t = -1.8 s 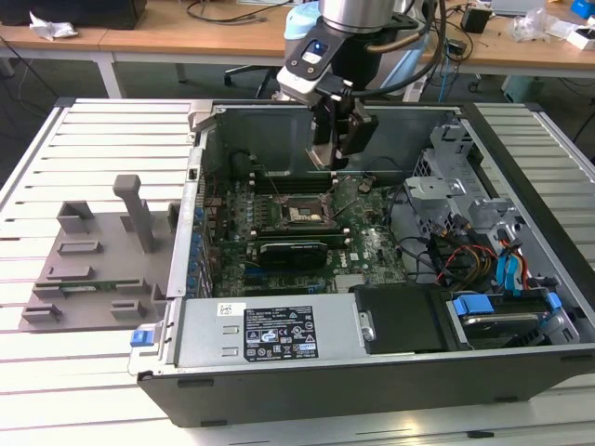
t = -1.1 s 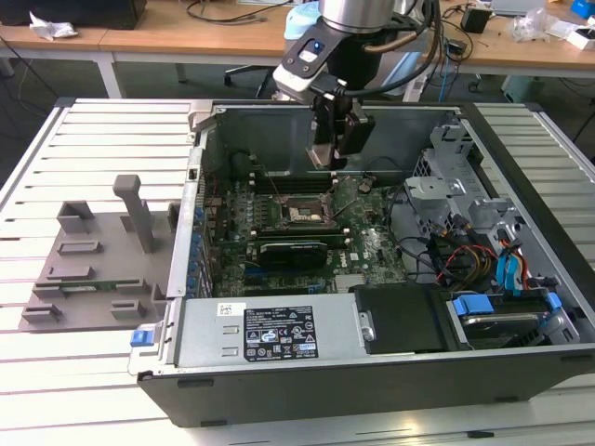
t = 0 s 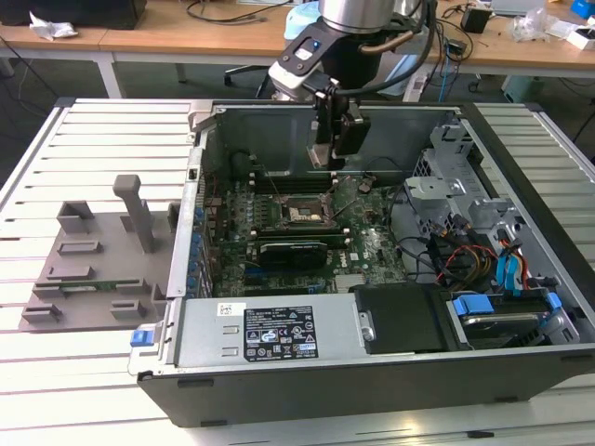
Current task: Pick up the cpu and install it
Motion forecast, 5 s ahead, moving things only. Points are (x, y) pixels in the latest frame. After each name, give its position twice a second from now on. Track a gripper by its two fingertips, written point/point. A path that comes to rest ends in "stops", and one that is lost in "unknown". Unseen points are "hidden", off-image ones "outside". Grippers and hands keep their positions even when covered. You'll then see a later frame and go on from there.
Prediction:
silver square CPU chip: (328, 156) (328, 156) (327, 160) (325, 162) (325, 162) (325, 163) (325, 165) (325, 166) (324, 167) stops
gripper: (333, 169)/(323, 149) (332, 170)/(324, 149) (331, 171)/(324, 151) (329, 175)/(322, 155) (329, 175)/(322, 155) (328, 176)/(322, 156) (328, 177)/(321, 157) (328, 179)/(321, 159) (327, 181)/(320, 161) (325, 183)/(319, 163) (321, 183)/(315, 164)

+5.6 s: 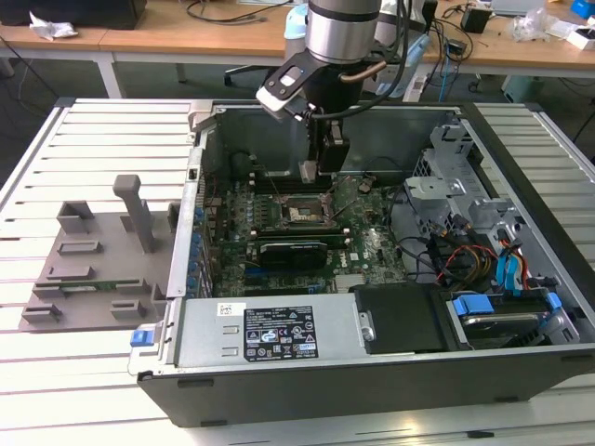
silver square CPU chip: (319, 173) (318, 174) (318, 176) (317, 178) (317, 179) (316, 180) (316, 181) (316, 183) (314, 185) (312, 189) (310, 193)
gripper: (321, 185)/(315, 165) (320, 186)/(314, 167) (320, 188)/(314, 168) (319, 189)/(313, 170) (319, 191)/(313, 172) (319, 192)/(313, 172) (319, 193)/(313, 173) (318, 194)/(313, 175) (318, 195)/(312, 176) (313, 198)/(308, 179) (311, 204)/(306, 185)

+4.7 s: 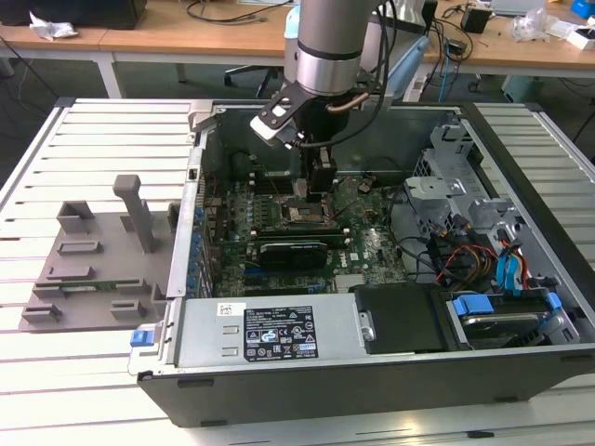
silver square CPU chip: (311, 190) (309, 194) (308, 198) (307, 201) (306, 205) (306, 207) stops
gripper: (312, 201)/(307, 182) (311, 206)/(306, 187) (310, 210)/(305, 191) (308, 214)/(304, 195) (307, 216)/(303, 197) (306, 218)/(302, 199) (306, 220)/(302, 201) stops

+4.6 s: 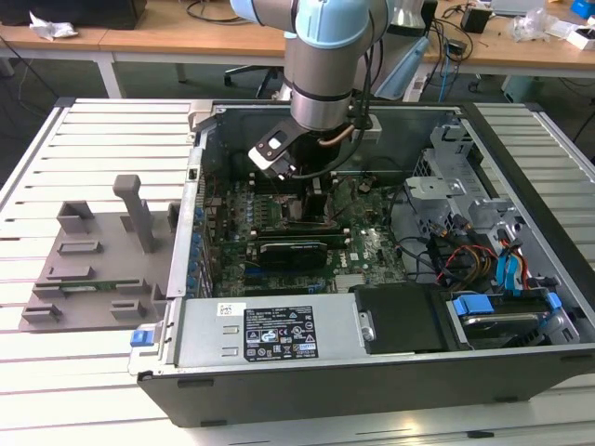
gripper: (306, 222)/(303, 203) (307, 223)/(303, 199) (306, 222)/(302, 198) (305, 221)/(301, 197) (305, 221)/(301, 197) (305, 217)/(301, 193) (305, 214)/(302, 197) stops

